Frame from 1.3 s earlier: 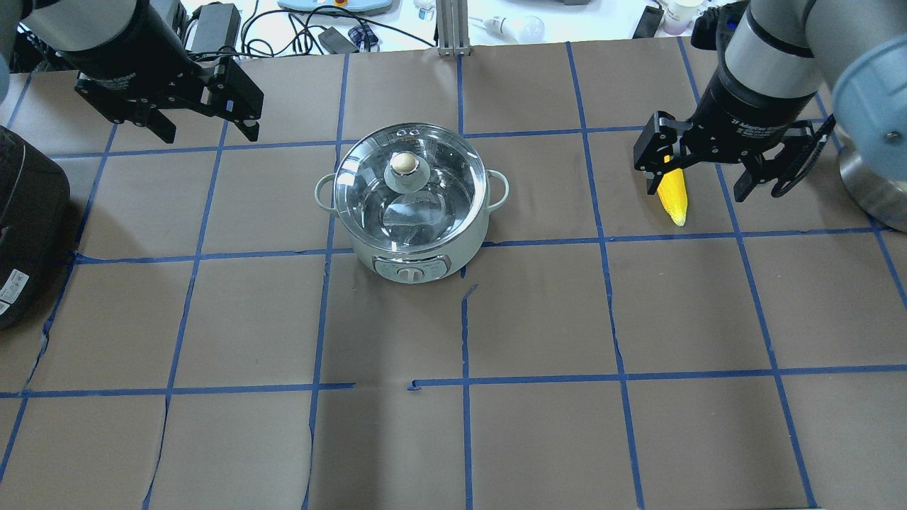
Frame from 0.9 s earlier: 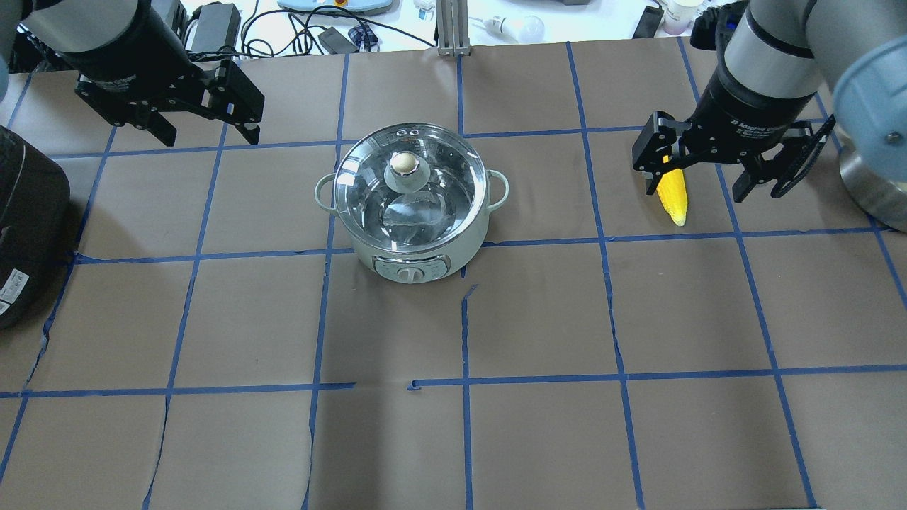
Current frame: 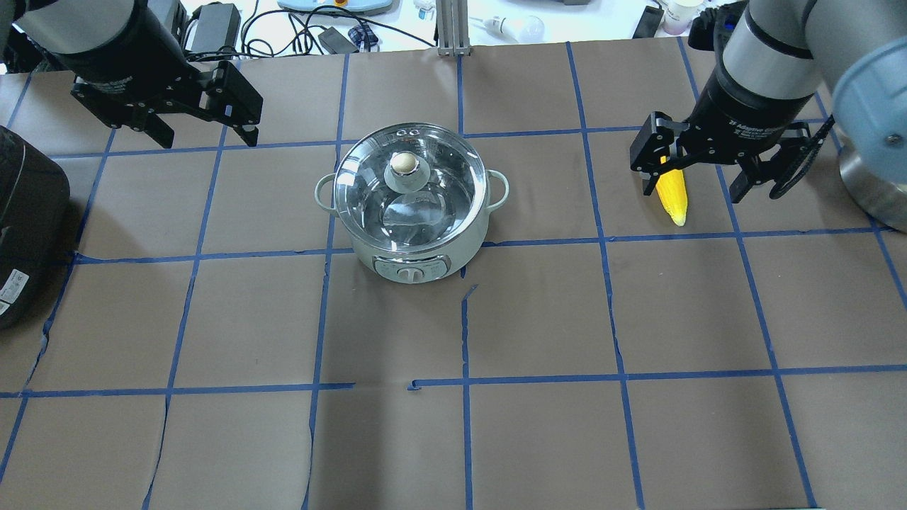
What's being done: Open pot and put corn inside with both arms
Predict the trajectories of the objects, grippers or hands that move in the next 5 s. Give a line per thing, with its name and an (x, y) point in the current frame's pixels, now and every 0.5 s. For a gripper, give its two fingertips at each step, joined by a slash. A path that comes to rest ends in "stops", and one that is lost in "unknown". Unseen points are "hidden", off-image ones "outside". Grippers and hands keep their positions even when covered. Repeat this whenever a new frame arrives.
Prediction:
glass pot lid: (411, 187) (411, 187) (411, 187) (411, 187) (411, 187) (411, 187) (411, 187) (411, 187) (410, 186) (384, 167) (302, 158)
robot's left gripper: (176, 142)/(253, 140) (179, 142)/(256, 140) (196, 144)/(272, 138) (259, 138)/(331, 131) (365, 155)/(426, 147) (383, 165)/(437, 158) (384, 167)/(436, 162) (383, 171)/(432, 166) (391, 171)/(421, 169) (374, 152)/(405, 148) (279, 135)/(311, 131)
robot's right gripper: (649, 189)/(728, 196) (649, 189)/(728, 197) (650, 190)/(730, 197) (651, 191)/(730, 198) (650, 191)/(730, 198) (651, 192)/(728, 199) (664, 154)/(731, 159) (668, 149)/(725, 151) (656, 155)/(707, 153) (648, 167)/(696, 164) (643, 178)/(689, 176)

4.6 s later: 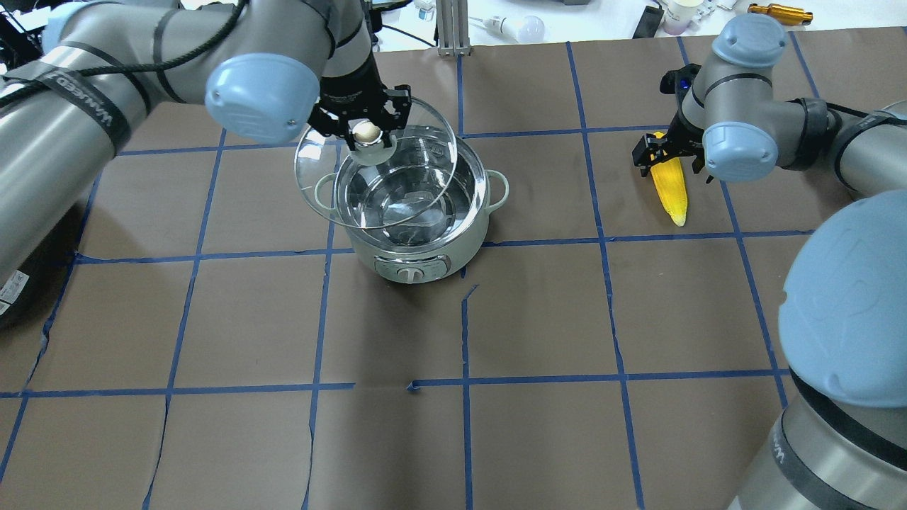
glass pot lid: (376, 162) (274, 157) (209, 180) (184, 218) (189, 234) (197, 244) stops
yellow corn cob: (666, 180) (667, 179) (667, 144) (589, 117) (503, 146) (425, 185) (416, 200) (422, 198) stops
robot's left gripper: (355, 144)/(386, 141) (253, 137)/(285, 133) (172, 161)/(201, 159) (164, 206)/(190, 205) (170, 228)/(196, 227) (170, 233)/(201, 231) (158, 224)/(199, 222) (142, 201)/(191, 200) (146, 156)/(207, 151) (193, 139)/(264, 131) (208, 136)/(286, 133)
robot's right gripper: (646, 170)/(694, 168) (647, 179)/(685, 177) (660, 152)/(683, 151) (578, 109)/(603, 110) (461, 138)/(482, 138) (407, 179)/(427, 178) (395, 184)/(433, 180) (395, 155)/(450, 149) (500, 108)/(563, 108) (616, 142)/(688, 140) (631, 153)/(706, 152)

